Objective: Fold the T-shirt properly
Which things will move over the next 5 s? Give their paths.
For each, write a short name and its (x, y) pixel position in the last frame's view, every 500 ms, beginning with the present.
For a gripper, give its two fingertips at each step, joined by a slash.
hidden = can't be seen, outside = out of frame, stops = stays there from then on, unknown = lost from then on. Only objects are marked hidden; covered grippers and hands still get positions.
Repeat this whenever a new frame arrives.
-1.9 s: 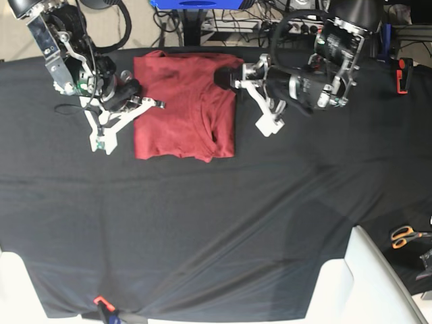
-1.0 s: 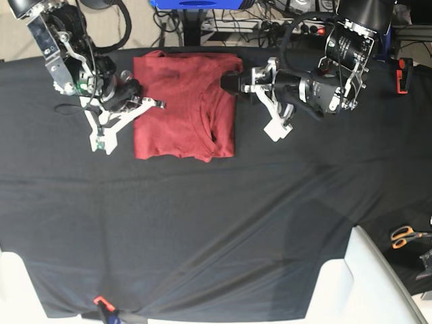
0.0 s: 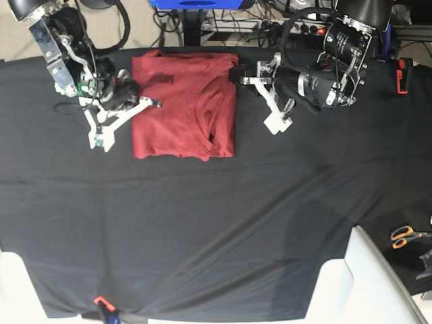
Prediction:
robot's left gripper: (234, 80)/(234, 80) (236, 77)/(235, 77) (234, 72)/(234, 72) (241, 78)/(240, 78) (260, 100)/(253, 101) (358, 139)/(353, 143) (372, 101)/(369, 101) (368, 88)/(366, 88) (372, 89)/(370, 89) stops
robot's right gripper: (132, 116)/(132, 116) (137, 121)/(137, 121) (137, 123)/(137, 123) (137, 123)/(137, 123) (138, 126)/(137, 126) (149, 157)/(149, 157) (207, 152)/(193, 156) (228, 158)/(205, 170) (214, 163)/(199, 170) (217, 165)/(216, 166) (234, 156)/(233, 157)

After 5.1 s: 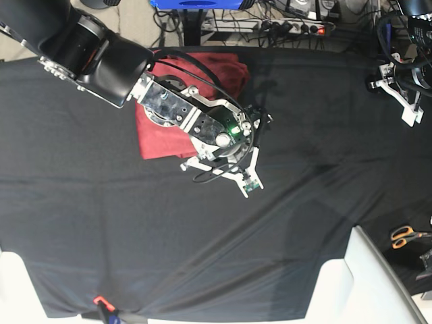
red T-shirt: (188, 105) (191, 105) (191, 105) (190, 105) (190, 105) (190, 105) (190, 105) (187, 105) (191, 106) (195, 106) (193, 114)
robot's left gripper: (372, 89)/(370, 90) (372, 89)/(370, 89) (372, 89)/(370, 89) (347, 84)/(345, 84) (291, 92)/(289, 92) (285, 96)/(262, 83) (246, 101)/(223, 90) (227, 115)/(206, 109) (209, 114)/(186, 108) (203, 107)/(199, 105) (209, 140)/(207, 135)
robot's right gripper: (235, 155)/(233, 156) (240, 166)/(239, 167) (246, 165)/(241, 167) (234, 171)/(204, 179) (186, 134)/(185, 134) (167, 128)/(166, 128) (159, 129)/(158, 129) (130, 141)/(130, 141) (127, 144)/(127, 144) (95, 151)/(94, 151) (97, 151)/(96, 151)

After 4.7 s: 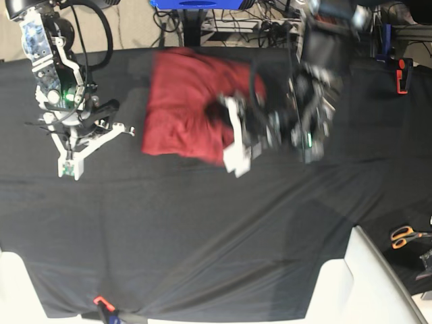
red T-shirt: (197, 106) (190, 120) (184, 134) (186, 145) (182, 145) (177, 143) (180, 144) (179, 147) stops
robot's left gripper: (213, 124)/(210, 121) (209, 144)/(208, 138) (181, 146)/(182, 140) (184, 163)/(184, 157) (185, 159)/(186, 153) (173, 158)/(173, 152) (179, 160)/(179, 151) (187, 189)/(191, 152) (186, 209)/(185, 171) (209, 240)/(196, 205) (293, 210)/(289, 205)
robot's right gripper: (96, 151)/(95, 151) (97, 150)/(96, 149) (85, 146)/(85, 146) (79, 144)/(79, 144) (80, 141)/(79, 141) (80, 140)/(80, 140) (80, 140)/(80, 140) (80, 140)/(80, 140) (81, 141)/(81, 141) (133, 153)/(130, 153) (133, 192)/(118, 193)

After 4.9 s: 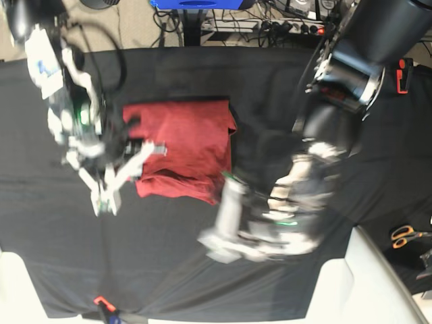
robot's left gripper: (252, 230)/(236, 206) (380, 135)/(380, 135) (375, 117)/(375, 116) (373, 116)/(372, 115) (373, 116)/(372, 116) (373, 116)/(372, 115) (371, 109)/(371, 109) (372, 115)/(372, 114) stops
robot's right gripper: (136, 185)/(120, 186) (143, 192)/(129, 193) (141, 195)/(119, 195) (154, 190)/(132, 189) (145, 189)/(138, 189) (142, 195)/(142, 195) (149, 212)/(149, 212) (153, 218)/(153, 218) (142, 207)/(142, 207) (153, 202)/(153, 202) (165, 221)/(149, 219)

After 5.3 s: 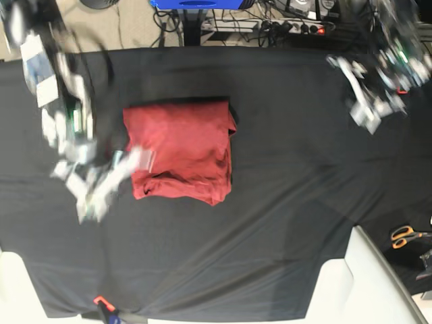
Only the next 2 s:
robot's left gripper: (343, 101)/(342, 101) (296, 48)/(295, 48) outside outside (261, 10)/(261, 10)
robot's right gripper: (122, 196)/(122, 196) (62, 117)/(62, 117) (78, 26)/(78, 26) outside outside

